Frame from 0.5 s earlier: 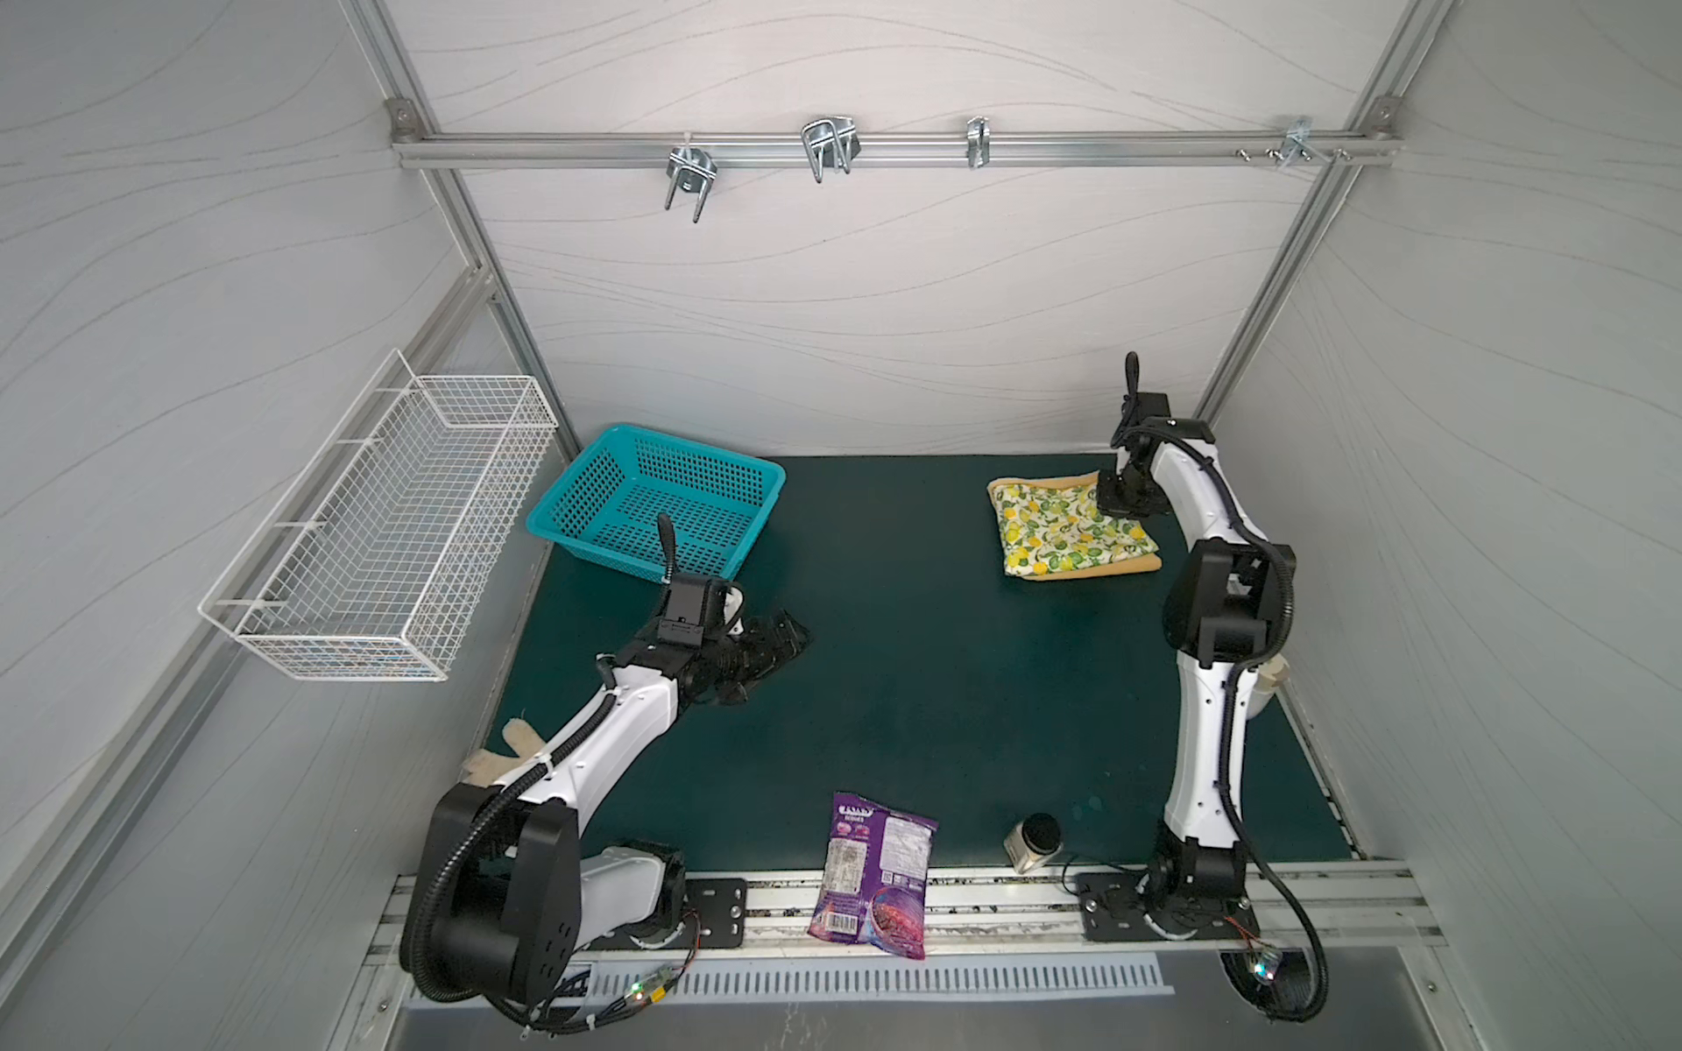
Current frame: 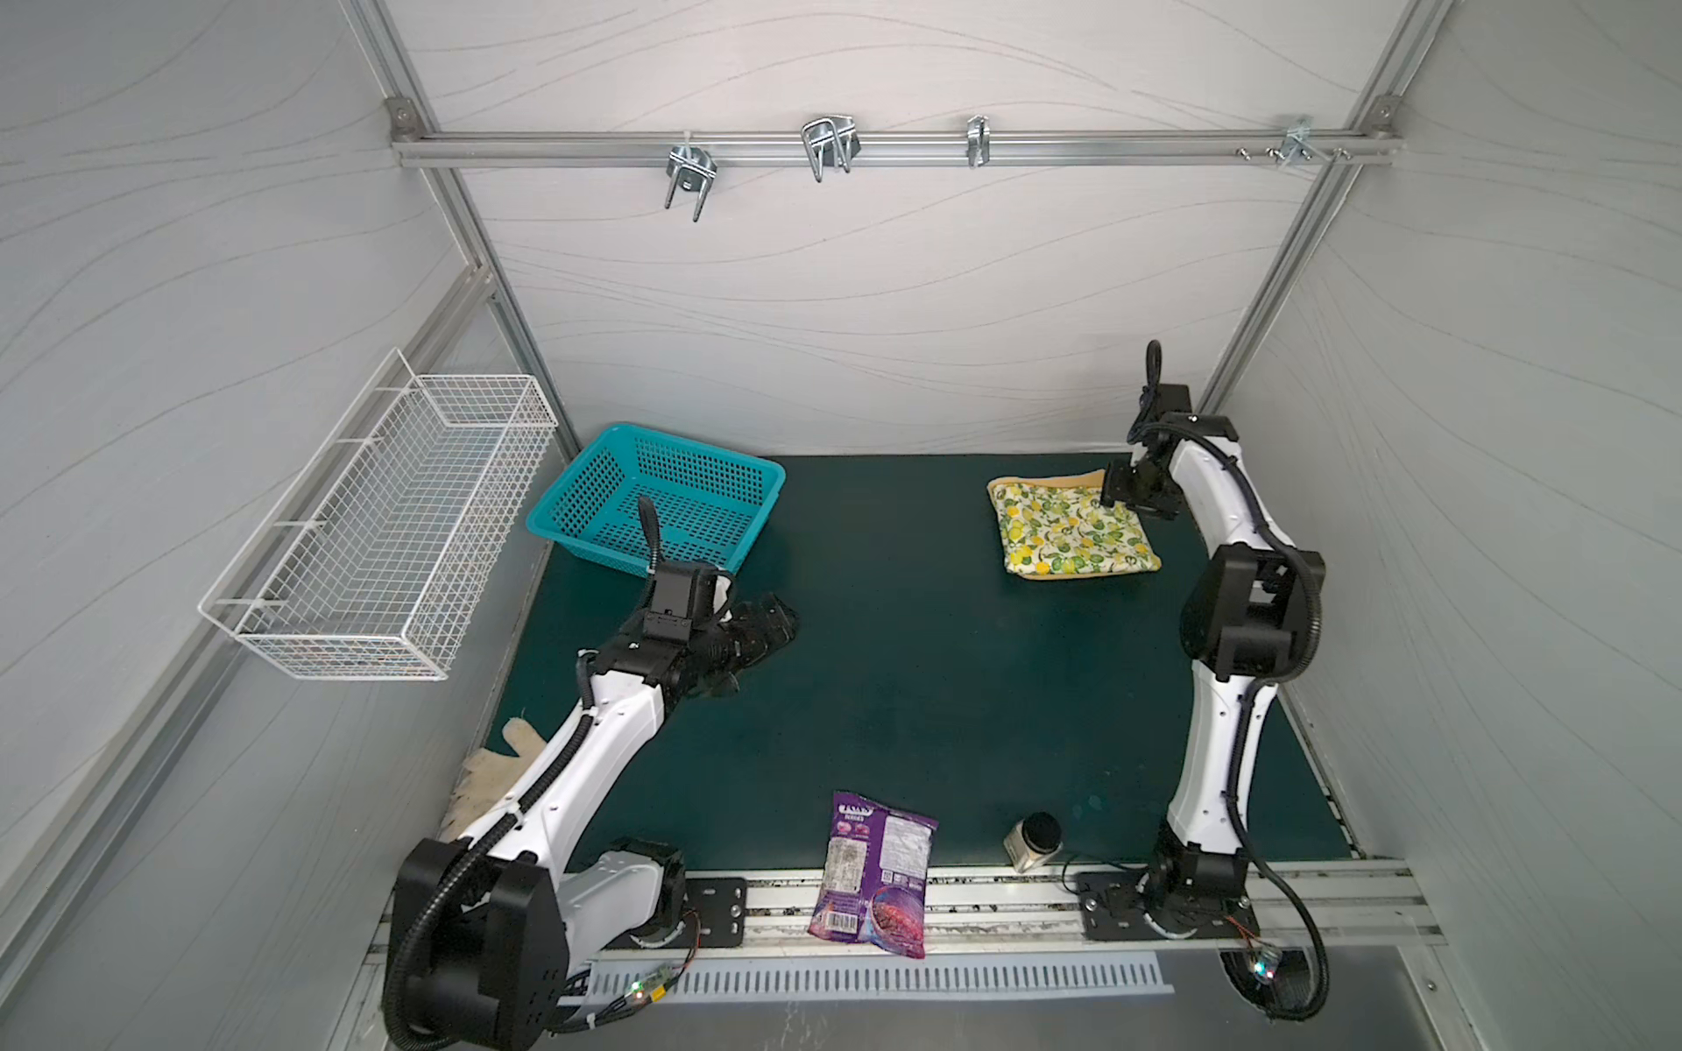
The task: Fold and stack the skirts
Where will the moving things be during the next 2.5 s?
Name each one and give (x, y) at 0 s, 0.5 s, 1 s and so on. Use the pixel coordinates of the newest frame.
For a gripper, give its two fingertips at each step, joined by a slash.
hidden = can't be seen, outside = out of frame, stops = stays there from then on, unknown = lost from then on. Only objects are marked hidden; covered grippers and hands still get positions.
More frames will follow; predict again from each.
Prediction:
left gripper: (796, 628)/(781, 602) (761, 637)/(747, 609) (726, 646)/(714, 616) (703, 649)/(691, 615) (710, 645)/(699, 609) (725, 642)/(720, 607)
right gripper: (1104, 502)/(1109, 473) (1078, 536)/(1088, 506) (1053, 571)/(1067, 540) (1045, 608)/(1055, 575) (1055, 628)/(1057, 594) (1056, 628)/(1059, 594)

